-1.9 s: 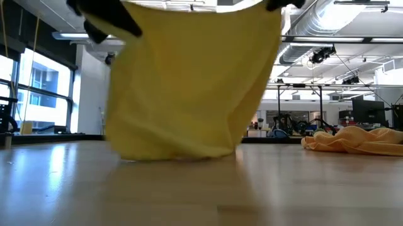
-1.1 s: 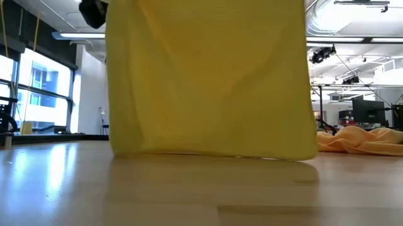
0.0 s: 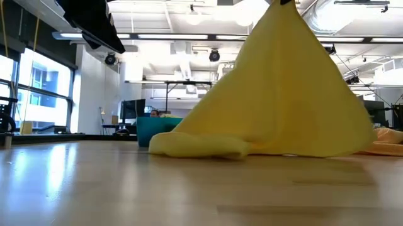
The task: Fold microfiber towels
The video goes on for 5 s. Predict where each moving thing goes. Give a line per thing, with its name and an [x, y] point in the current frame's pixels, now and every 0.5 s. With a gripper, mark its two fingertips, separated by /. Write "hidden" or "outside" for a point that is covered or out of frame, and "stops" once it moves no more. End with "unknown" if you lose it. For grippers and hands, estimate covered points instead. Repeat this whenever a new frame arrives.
yellow microfiber towel: [277, 104] [264, 99] [244, 108] [251, 105] [238, 105] [237, 105] [235, 104] [228, 102] [220, 102] [216, 99] [208, 83]
robot's left gripper: [121, 44]/[121, 44] [147, 50]/[146, 48] [188, 88]/[184, 88] [222, 14]/[227, 8] [230, 13]/[234, 5] [227, 38]/[231, 33] [234, 17]/[237, 10] [209, 75]/[204, 70] [165, 122]/[163, 123] [158, 101]/[158, 101] [141, 37]/[141, 37]
robot's right gripper: [280, 2]/[280, 3] outside [260, 3]/[260, 4] outside outside outside outside outside outside outside outside

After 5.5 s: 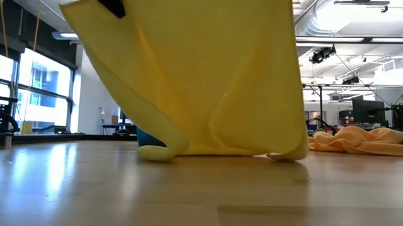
yellow microfiber towel: [200, 68] [196, 70] [191, 81] [183, 114] [174, 115] [177, 126] [179, 135] [176, 136] [173, 137] [172, 139] [173, 142]
robot's left gripper: [123, 9]/[123, 9] [136, 17]/[136, 17] [113, 28]/[113, 28] [17, 77]/[17, 77] [89, 86]/[89, 86] [104, 114]/[104, 114] [115, 117]/[115, 117] [116, 118]/[116, 118] [112, 120]/[112, 120] [113, 119]/[112, 120] [89, 103]/[82, 108]
robot's right gripper: outside outside [276, 23]/[276, 23] [348, 93]/[348, 93] [300, 100]/[299, 100] [272, 112]/[272, 112] [268, 124]/[268, 124] [280, 122]/[277, 118] [263, 125]/[260, 121] [277, 158]/[273, 153] [278, 159]/[273, 153]

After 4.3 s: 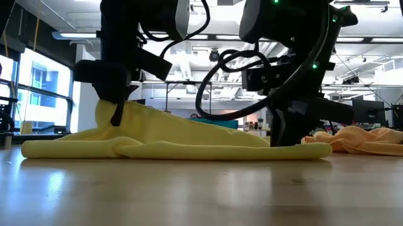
yellow microfiber towel: [171, 138] [173, 141] [174, 143] [174, 146] [169, 147] [166, 148] [168, 148] [167, 149] [167, 150] [171, 150] [174, 151]
robot's left gripper: [113, 119]/[113, 119] [109, 110]/[104, 114] [80, 110]/[73, 113] [96, 119]/[88, 121] [44, 143]/[31, 144] [22, 134]/[1, 129] [94, 129]/[87, 131] [72, 149]/[65, 152] [72, 150]/[64, 153] [71, 151]/[64, 154] [99, 135]/[94, 137]
robot's right gripper: [277, 155]/[273, 150] [277, 158]/[273, 153] [278, 159]/[273, 154] [282, 159]/[277, 154] [284, 158]/[279, 152] [283, 153]/[278, 147] [262, 122]/[261, 118] [255, 139]/[254, 136] [263, 154]/[262, 151] [273, 146]/[273, 143] [273, 112]/[274, 112]

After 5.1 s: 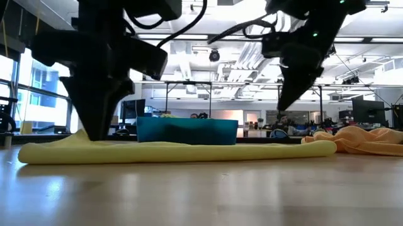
yellow microfiber towel: [174, 152] [174, 152] [174, 152] [174, 152] [176, 152] [191, 152] [223, 150] [257, 142] [235, 137] [213, 131] [193, 132]
robot's left gripper: [99, 133]/[93, 134] [88, 132]/[81, 133] [88, 132]/[80, 133] [90, 132]/[83, 132] [90, 132]/[83, 132] [90, 132]/[83, 132] [90, 131]/[83, 132] [89, 131]/[81, 132] [69, 127]/[59, 129] [29, 117]/[11, 119] outside
robot's right gripper: [278, 110]/[280, 111] [314, 126]/[315, 124] [305, 136]/[308, 138] [292, 139]/[304, 146] [281, 152]/[292, 157] [292, 156]/[293, 157] [301, 145]/[301, 145] [301, 119]/[301, 119] [261, 106]/[261, 106] [212, 92]/[212, 92] [188, 74]/[188, 74]

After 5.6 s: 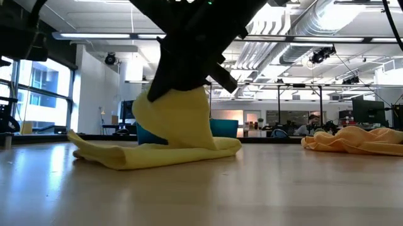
yellow microfiber towel: [167, 138] [151, 151] [150, 152] [150, 152] [149, 152] [137, 147] [115, 138] [110, 148] [110, 150] stops
robot's left gripper: outside outside outside outside outside outside outside outside outside [4, 125]/outside [19, 126]/[6, 129]
robot's right gripper: [150, 99]/[151, 99] [103, 50]/[120, 71] [216, 123]/[216, 124] [195, 134]/[183, 122] [175, 165]/[170, 154] [142, 116]/[142, 116] [89, 63]/[89, 63] [49, 90]/[69, 95] [176, 49]/[174, 54] [241, 61]/[233, 62] [283, 74]/[280, 76]

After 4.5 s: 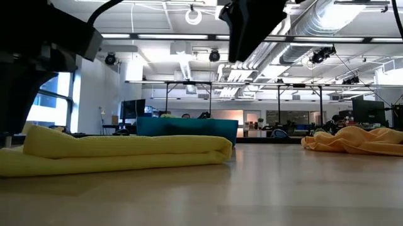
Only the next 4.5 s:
yellow microfiber towel: [110, 153] [110, 153] [110, 153] [110, 153] [110, 153] [110, 153] [110, 153] [110, 153] [127, 150] [161, 148]
robot's left gripper: [5, 125]/outside [15, 126]/[1, 129] [66, 128]/[66, 130] [108, 121]/[113, 120] [172, 84]/[184, 72] [71, 105]/[103, 90] outside/[58, 112] [32, 153]/[87, 143] [76, 150]/[94, 149] [130, 143]/[131, 143]
robot's right gripper: [238, 62]/[231, 62] [280, 74]/[277, 76] [302, 70]/[299, 74] [311, 89]/[307, 91] stops

